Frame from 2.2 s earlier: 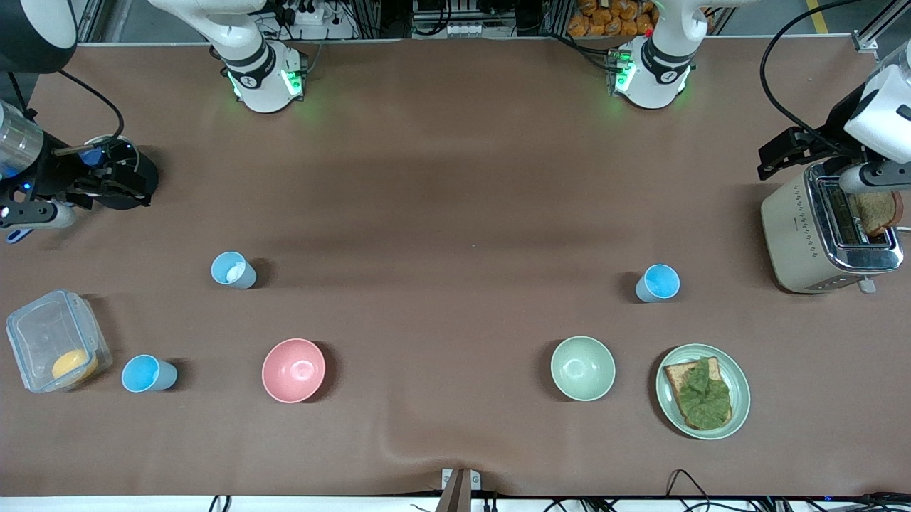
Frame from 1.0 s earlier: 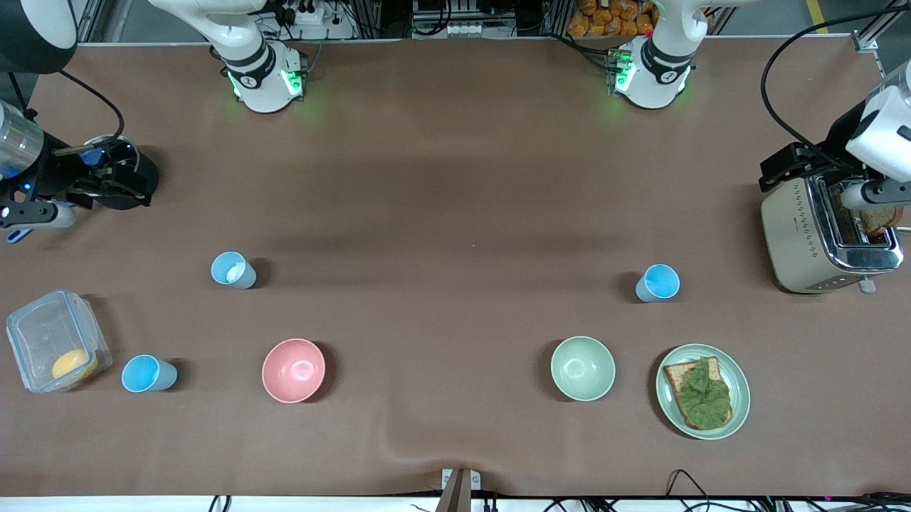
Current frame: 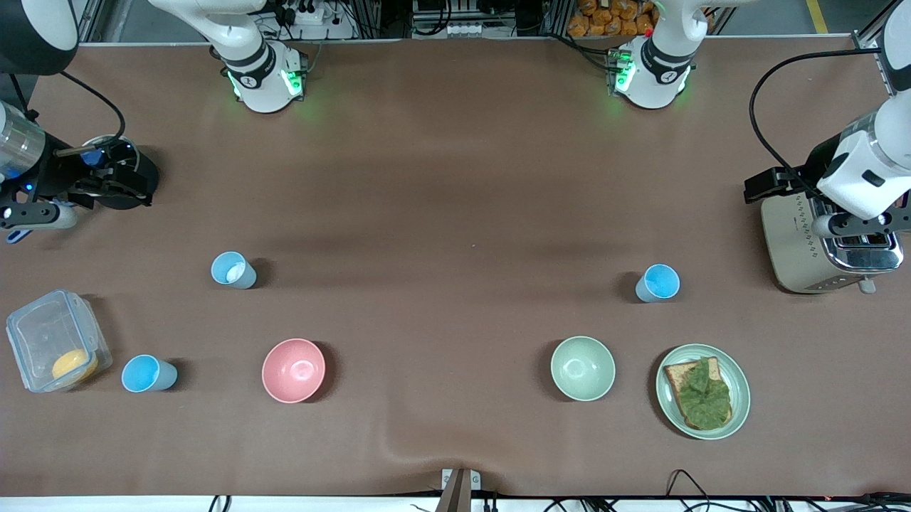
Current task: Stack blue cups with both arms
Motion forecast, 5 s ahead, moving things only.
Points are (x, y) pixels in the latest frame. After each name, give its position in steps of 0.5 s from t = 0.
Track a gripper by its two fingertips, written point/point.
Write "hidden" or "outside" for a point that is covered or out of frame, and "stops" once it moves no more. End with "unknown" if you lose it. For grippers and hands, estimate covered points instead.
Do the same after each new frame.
light blue cup: (233, 270) (233, 270) (233, 270) (233, 270) (233, 270) (233, 270) (233, 270) (232, 268) (233, 269) (241, 263) (292, 257)
robot's left gripper: (748, 199)/(803, 194) (748, 199)/(803, 194) (747, 201)/(802, 195) (745, 203)/(799, 198) (746, 204)/(800, 199) (741, 206)/(795, 201) (726, 218)/(777, 213) (720, 225)/(771, 221) (704, 244)/(752, 240) (684, 262)/(728, 259) (662, 272)/(701, 269)
robot's right gripper: (95, 204)/(148, 201) (95, 204)/(149, 201) (96, 203)/(149, 200) (96, 203)/(149, 200) (143, 227)/(191, 223) (198, 264)/(237, 261) (220, 265)/(254, 265) (237, 264)/(247, 264) (240, 264)/(243, 264) (246, 260)/(247, 260) (291, 246)/(293, 246)

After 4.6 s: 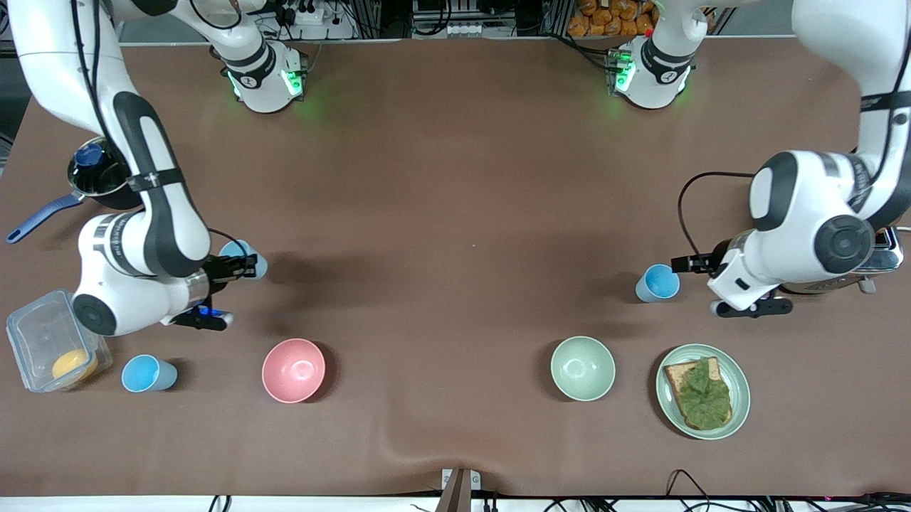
light blue cup: (243, 260) (307, 256) (377, 252) (426, 248) (434, 245) (437, 246) stops
blue cup: (658, 283) (658, 283) (658, 283) (650, 279) (629, 273) (602, 269) (576, 265) (516, 249) (467, 229) (442, 232) (438, 238)
robot's left gripper: (678, 267)/(721, 264) (659, 273)/(698, 270) (658, 279)/(691, 276) (662, 277)/(667, 277) (653, 272)/(655, 272) (656, 269)/(658, 269) (610, 265)/(612, 265) (526, 243)/(528, 243) (480, 220)/(482, 219) (453, 230)/(455, 229) (447, 231)/(449, 231)
robot's right gripper: (252, 257)/(254, 257) (308, 243)/(309, 244) (392, 252)/(394, 252) (438, 245)/(439, 246) (443, 240)/(447, 240) (434, 239)/(463, 244) (382, 236)/(423, 240) (252, 202)/(301, 202) (138, 185)/(189, 177) (134, 198)/(184, 189) (106, 201)/(157, 196)

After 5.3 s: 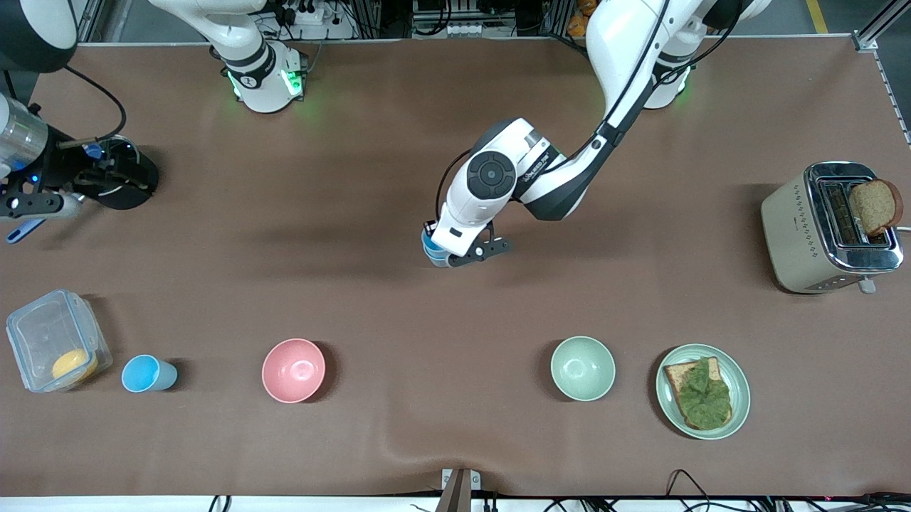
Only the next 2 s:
robot's left gripper: (441, 233)/(459, 228) (525, 251)/(567, 232) (661, 255)/(709, 240) (712, 226)/(767, 219) (756, 192)/(815, 188)

